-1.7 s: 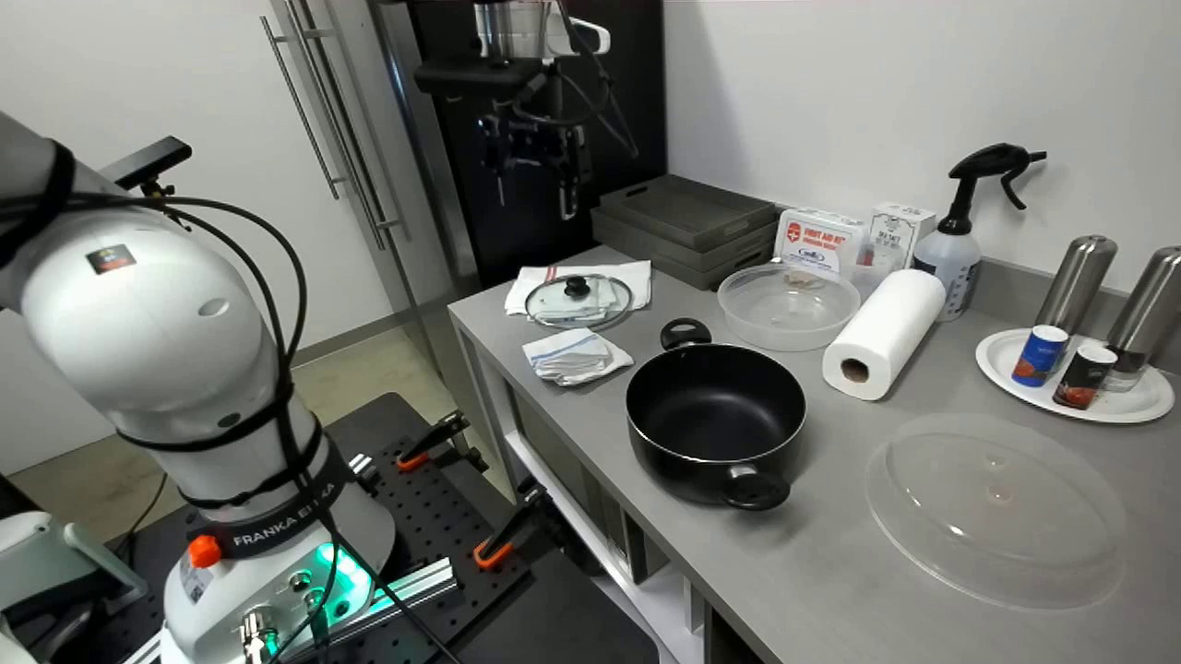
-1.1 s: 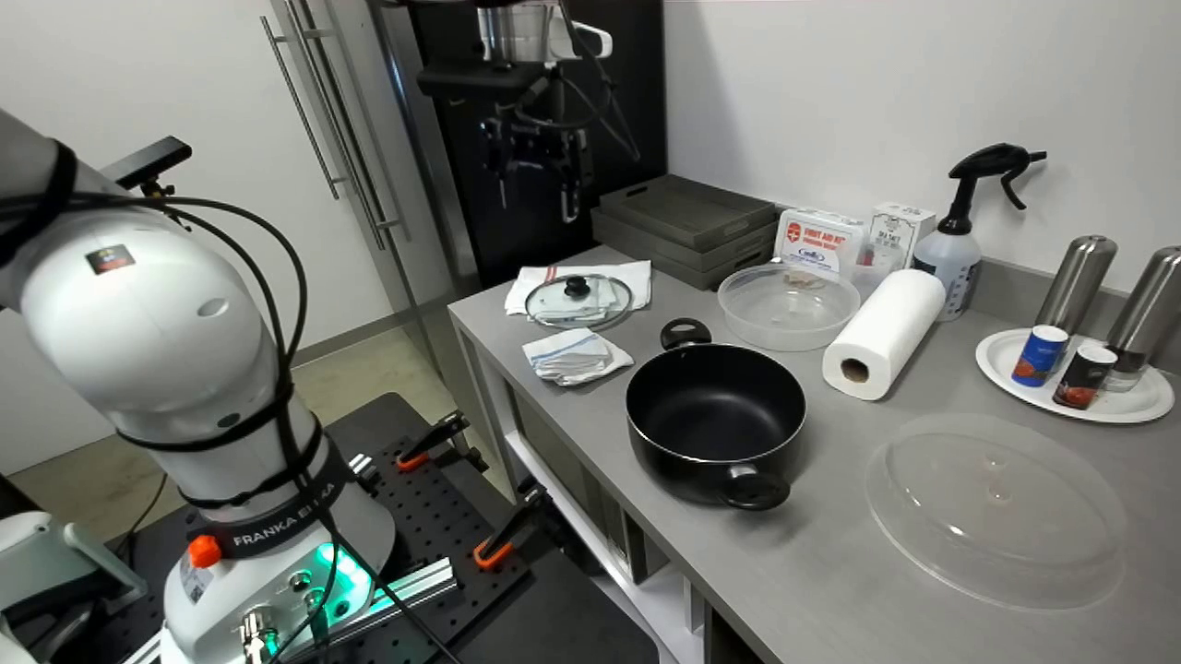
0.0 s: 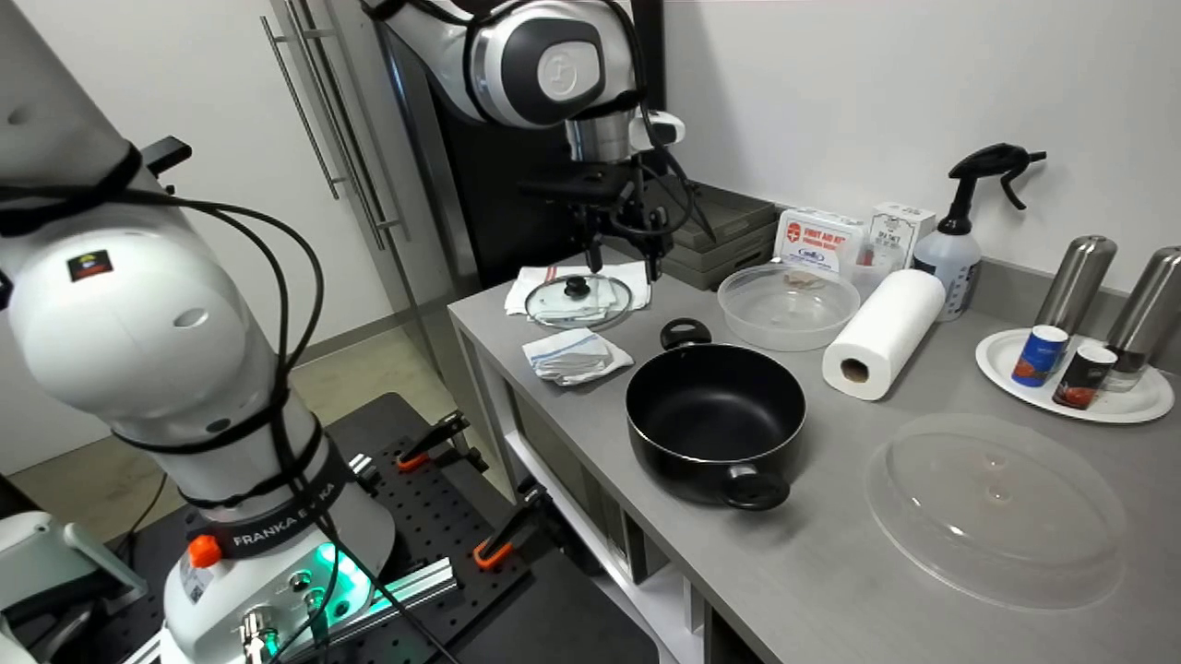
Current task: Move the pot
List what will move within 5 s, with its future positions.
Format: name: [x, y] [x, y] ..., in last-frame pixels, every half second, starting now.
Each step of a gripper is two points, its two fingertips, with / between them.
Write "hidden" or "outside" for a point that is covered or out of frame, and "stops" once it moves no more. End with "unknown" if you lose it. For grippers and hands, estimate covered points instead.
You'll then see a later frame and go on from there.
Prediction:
black two-handled pot: [716, 419] [716, 419] [716, 419] [716, 419] [716, 419] [716, 419] [719, 416] [729, 409] [723, 402] [705, 387] [687, 368]
gripper: [653, 280]/[601, 271] [685, 311]/[633, 301] [698, 336]/[648, 324] [695, 358]/[648, 342] [687, 373]/[641, 355] [682, 379]/[641, 362] [664, 377]/[648, 370] [658, 371]/[656, 370] [655, 366]/[653, 365] [636, 356]/[634, 356] [618, 349]/[616, 349]

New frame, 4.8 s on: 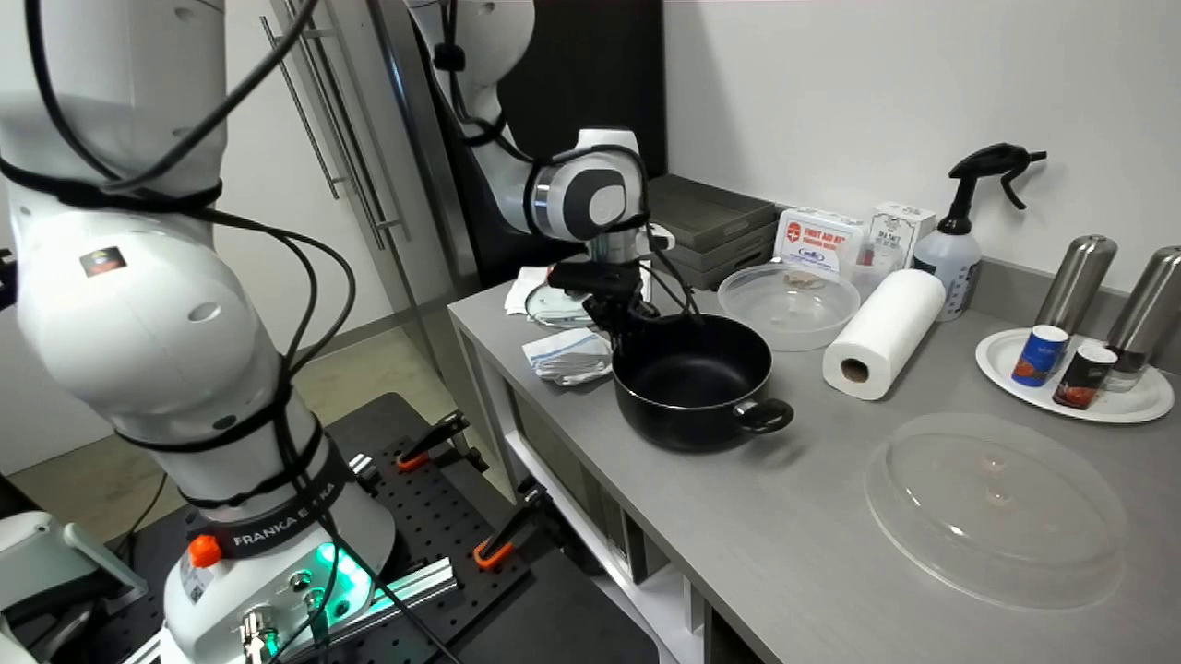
black two-handled pot: [692, 376] [680, 356] [668, 338] [657, 324] [652, 313] [657, 305] [662, 295] [676, 296] [684, 296] stops
clear plastic bowl: [788, 306] [788, 306] [788, 306] [788, 306] [788, 306] [790, 306] [796, 308] [812, 316] [820, 321] stops
paper towel roll: [884, 334] [884, 334] [884, 334] [884, 334] [884, 334] [884, 334] [889, 335] [909, 343] [920, 347] stops
gripper: [624, 353]/[622, 352] [612, 341]/[610, 341] [604, 327]/[602, 327] [596, 316]/[595, 316] [592, 307]/[590, 307] [596, 300]/[594, 301] [601, 288]/[600, 288] [616, 291]/[615, 292] [624, 288]/[623, 288] stops

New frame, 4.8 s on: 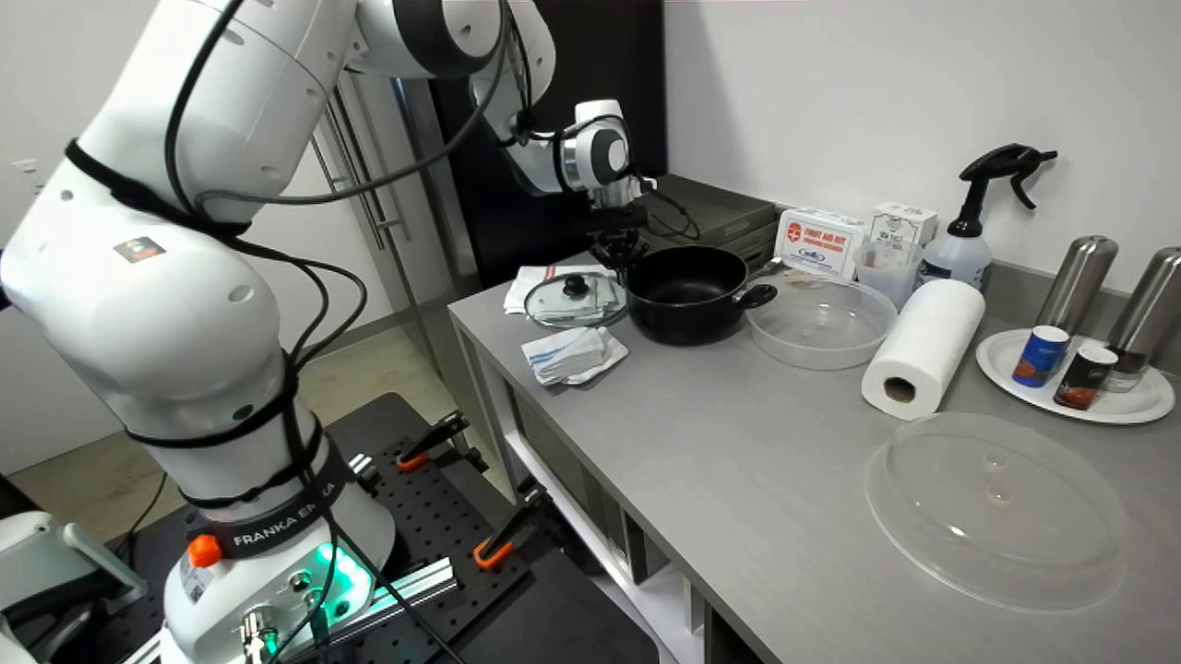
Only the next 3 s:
gripper: [629, 285]/[627, 285] [638, 278]/[626, 279] [653, 267]/[619, 270] [656, 258]/[616, 262] [649, 243]/[609, 245] [649, 262]/[608, 258] [642, 301]/[602, 286]

